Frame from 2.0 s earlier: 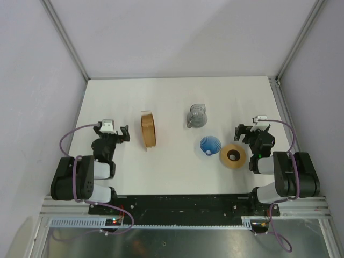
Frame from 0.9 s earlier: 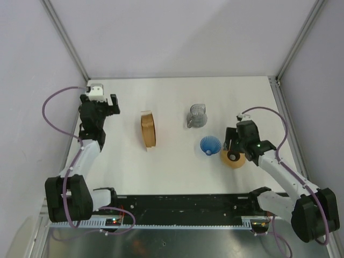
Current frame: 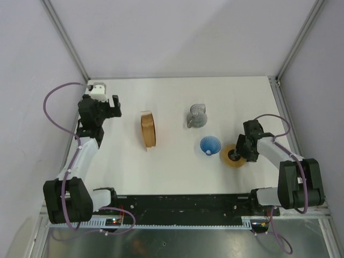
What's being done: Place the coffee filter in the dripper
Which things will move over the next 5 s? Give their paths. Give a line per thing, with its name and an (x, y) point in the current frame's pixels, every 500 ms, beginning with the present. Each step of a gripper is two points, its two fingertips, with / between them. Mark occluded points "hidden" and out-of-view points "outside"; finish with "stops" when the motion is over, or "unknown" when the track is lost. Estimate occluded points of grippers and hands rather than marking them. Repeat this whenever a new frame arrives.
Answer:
wooden ring holder: (233, 156) (242, 145) (215, 93) (192, 100) (196, 105) (198, 107) stops
robot's left gripper: (100, 103)/(119, 104) (103, 99)/(121, 101) (132, 87)/(148, 94) (139, 94)/(154, 101) (140, 95)/(155, 101) (141, 95)/(155, 102) (141, 95)/(155, 102) (141, 95)/(155, 102) (142, 96)/(157, 103) (146, 97)/(160, 105) (148, 98)/(162, 106)
robot's right gripper: (236, 157)/(247, 160) (247, 147)/(255, 150) (219, 93)/(228, 92) (195, 99)/(202, 97) (201, 105)/(208, 103) (202, 107)/(210, 105) (201, 109)/(208, 107) (199, 110)/(210, 107) (197, 107)/(213, 103) (204, 99)/(222, 94) (212, 142)/(226, 137)

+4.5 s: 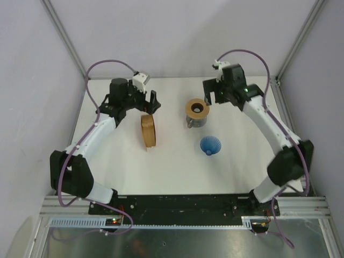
blue ribbed dripper: (210, 146) (210, 147) (209, 145) (209, 123) (200, 94) (196, 102) stops
robot's left gripper: (147, 97)/(160, 105) (148, 98)/(162, 106) (148, 98)/(161, 106) (148, 98)/(161, 106) (147, 99)/(161, 107) (147, 99)/(161, 107) (147, 99)/(161, 107) (160, 95)/(172, 103) (185, 101)/(193, 106) (189, 104)/(191, 104) (190, 103)/(191, 103)
robot's right gripper: (206, 100)/(223, 96) (212, 142)/(226, 138) (213, 147)/(214, 147) (220, 120)/(220, 120) (207, 94)/(207, 94) (202, 103)/(202, 103) (203, 105)/(203, 105) stops

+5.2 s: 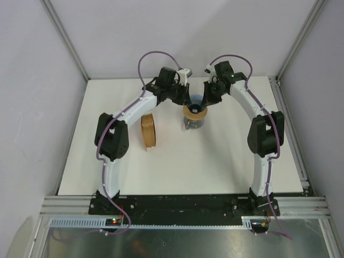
robot's left gripper: (189, 103)/(190, 103) (188, 104)/(189, 105) (187, 106)/(188, 106) (188, 106)/(189, 106) (185, 107)/(189, 109) (180, 97)/(190, 101) (174, 93)/(184, 97) (173, 97)/(183, 101) stops
robot's right gripper: (202, 107)/(202, 107) (200, 108)/(200, 108) (200, 109)/(200, 109) (200, 109)/(200, 109) (198, 114)/(204, 114) (199, 105)/(207, 105) (200, 105)/(204, 105) (201, 105)/(204, 105) (198, 102)/(202, 102) (198, 104)/(202, 104) (199, 103)/(207, 103)

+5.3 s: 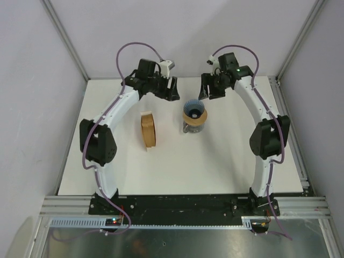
brown paper coffee filter: (145, 131) (145, 131) (145, 131) (145, 131) (145, 131) (144, 130) (142, 127) (143, 112) (157, 114) (167, 122) (173, 124)
robot's left gripper: (169, 94)/(179, 98) (139, 90)/(153, 97) (138, 125)/(145, 129) (137, 129)/(140, 130) (141, 131)/(143, 132) (142, 130)/(142, 130) (137, 124)/(137, 124) (138, 110)/(138, 110) (153, 113)/(153, 113) (159, 117)/(159, 117) (157, 107)/(159, 125)
robot's right gripper: (200, 99)/(209, 98) (207, 97)/(223, 95) (204, 105)/(220, 103) (203, 108)/(219, 106) (204, 109)/(220, 107) (204, 110)/(220, 107) (203, 110)/(220, 107) (189, 114)/(203, 105) (168, 117)/(175, 98) (164, 120)/(164, 119) (175, 124)/(175, 124)

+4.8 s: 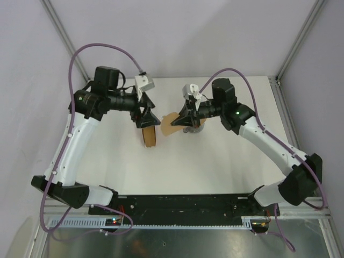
brown paper coffee filter: (171, 124) (177, 126) (180, 128) (181, 114) (181, 120) (181, 124) (181, 125) (181, 127) (183, 125) (183, 128) (183, 130)
robot's left gripper: (156, 107)/(161, 122) (167, 119)/(166, 129) (173, 124)/(173, 124) (175, 119)/(173, 131) (171, 109)/(171, 121) (170, 106)/(171, 117) (174, 109)/(174, 121) (175, 112)/(175, 124) (175, 114)/(175, 125) stops
robot's right gripper: (171, 123)/(171, 123) (177, 126)/(177, 126) (174, 130)/(174, 130) (177, 118)/(177, 118) (179, 120)/(179, 120) (180, 125)/(180, 125) (179, 126)/(179, 126) (179, 125)/(179, 125) (181, 125)/(181, 125) (183, 128)/(183, 128) (183, 130)/(183, 130)

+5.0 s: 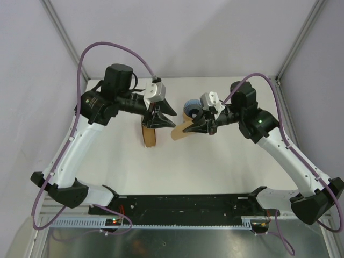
brown paper coffee filter: (183, 130) (183, 127) (183, 123) (183, 121) (176, 104) (170, 96) (167, 105) (167, 106) (168, 108) (169, 112) (175, 111)
robot's left gripper: (177, 116)/(176, 126) (182, 124)/(180, 136) (176, 114)/(174, 130) (178, 123)/(178, 123) (172, 105)/(172, 105) (167, 100)/(167, 100) (165, 107)/(165, 107) (166, 107)/(166, 107) (164, 108)/(168, 108) (155, 100)/(158, 101) (150, 96)/(159, 102)
robot's right gripper: (183, 130)/(183, 130) (180, 129)/(180, 129) (183, 123)/(183, 123) (181, 123)/(181, 117) (187, 101)/(204, 88) (160, 114)/(174, 101) (161, 114)/(166, 110) (166, 113)/(167, 112) (165, 116)/(165, 116) (171, 117)/(171, 117) (179, 115)/(179, 115)

